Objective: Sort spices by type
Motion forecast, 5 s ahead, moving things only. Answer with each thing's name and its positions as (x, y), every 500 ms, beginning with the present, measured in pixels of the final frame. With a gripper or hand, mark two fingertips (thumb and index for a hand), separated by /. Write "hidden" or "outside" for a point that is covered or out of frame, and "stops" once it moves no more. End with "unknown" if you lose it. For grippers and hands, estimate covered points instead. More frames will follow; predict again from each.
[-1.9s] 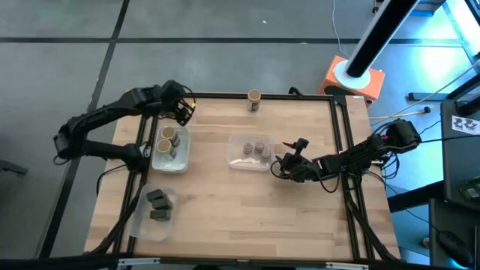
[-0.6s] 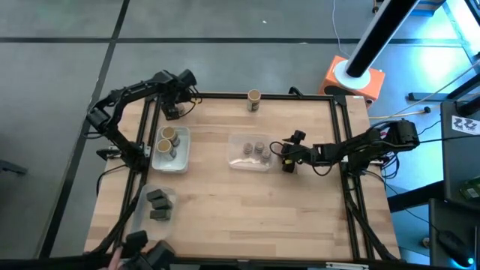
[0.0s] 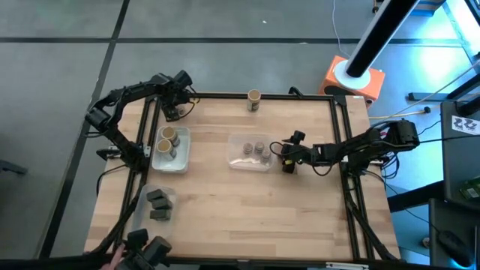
hand on the left: (120, 266)/(123, 245) (120, 267)/(124, 249) (121, 268)/(123, 253) (122, 268)/(123, 256) outside outside outside outside outside outside outside
robot's left gripper: (167, 100)/(170, 112) (168, 103)/(169, 110) (169, 101)/(170, 106) (172, 96)/(173, 101) (184, 99)/(185, 104) (199, 122)/(199, 127) (203, 157)/(203, 164) (189, 194)/(189, 200) (162, 219)/(163, 226) (148, 220)/(149, 227) (151, 222)/(152, 228)
robot's right gripper: (278, 154)/(283, 141) (278, 154)/(283, 141) (278, 154)/(283, 141) (278, 154)/(283, 141) (277, 154)/(282, 141) (275, 161)/(280, 149) (273, 165)/(278, 154) stops

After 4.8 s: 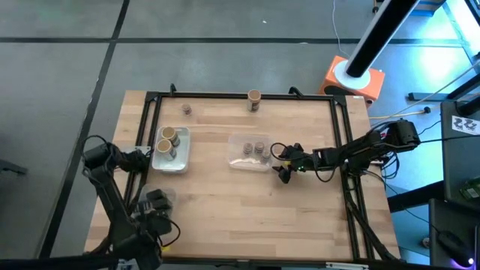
robot's left gripper: (150, 221)/(151, 227) (152, 223)/(152, 229) (153, 221)/(154, 232) (153, 218)/(154, 232) (177, 189)/(180, 203) (189, 148)/(194, 162) (196, 116)/(202, 128) (198, 92)/(206, 101) (188, 71)/(197, 80) (179, 84)/(191, 94) (182, 91)/(193, 100)

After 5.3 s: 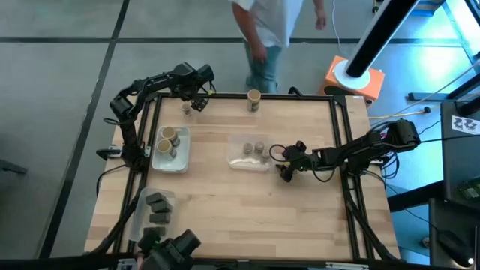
robot's left gripper: (180, 96)/(191, 105) (183, 103)/(194, 112) (184, 109)/(191, 114) (193, 110)/(198, 115) (222, 114)/(226, 121) (238, 129)/(241, 137) (236, 141)/(239, 148) (233, 146)/(235, 154) (234, 148)/(235, 155) (238, 148)/(239, 156) (234, 146)/(236, 159)

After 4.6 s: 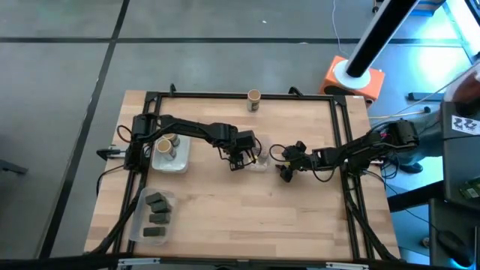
robot's left gripper: (238, 148)/(239, 156) (234, 145)/(236, 158) (237, 141)/(238, 155) (234, 134)/(236, 149) (230, 132)/(232, 146) stops
robot's right gripper: (276, 165)/(282, 154) (276, 165)/(282, 154) (278, 162)/(284, 150) (284, 142)/(291, 131) (277, 133)/(285, 122) (267, 111)/(275, 100) (255, 97)/(261, 86) (250, 98)/(256, 88) (249, 102)/(254, 92) stops

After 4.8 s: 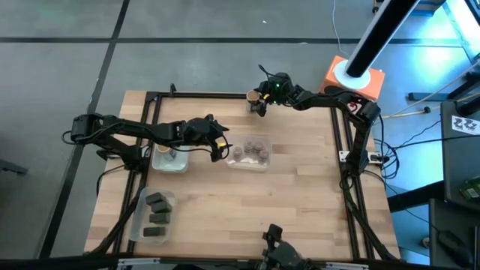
tall spice bottle with tan lid: (252, 101) (242, 109) (231, 117) (222, 124) (219, 126) (216, 129) stops
robot's left gripper: (229, 131)/(232, 145) (229, 133)/(232, 147) (217, 128)/(221, 141) (199, 116)/(207, 128) (196, 115)/(205, 126) (196, 115)/(205, 126) (196, 115)/(205, 126) (196, 113)/(205, 125) (205, 112)/(213, 122) (208, 114)/(215, 125) (208, 108)/(217, 120)
robot's right gripper: (249, 103)/(254, 93) (239, 108)/(243, 97) (227, 122)/(229, 110) (219, 125)/(221, 112) (213, 129)/(215, 117) (211, 132)/(214, 118) (214, 126)/(217, 109) (239, 118)/(242, 102) (248, 120)/(253, 104) stops

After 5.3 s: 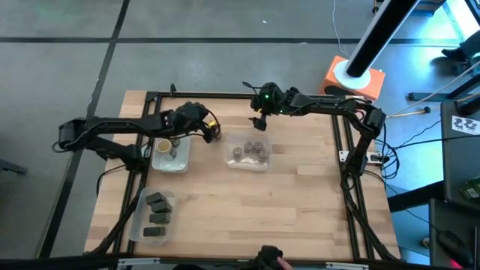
tall spice bottle with tan lid: (215, 130) (215, 130) (215, 130) (213, 129) (205, 131) (193, 134) (185, 139) (181, 141) stops
robot's left gripper: (209, 111)/(220, 124) (211, 118)/(221, 132) (210, 118)/(220, 132) (212, 121)/(219, 130) (206, 121)/(213, 130) (198, 125)/(204, 135) (185, 131)/(192, 141) (177, 131)/(184, 141) (177, 135)/(184, 145) stops

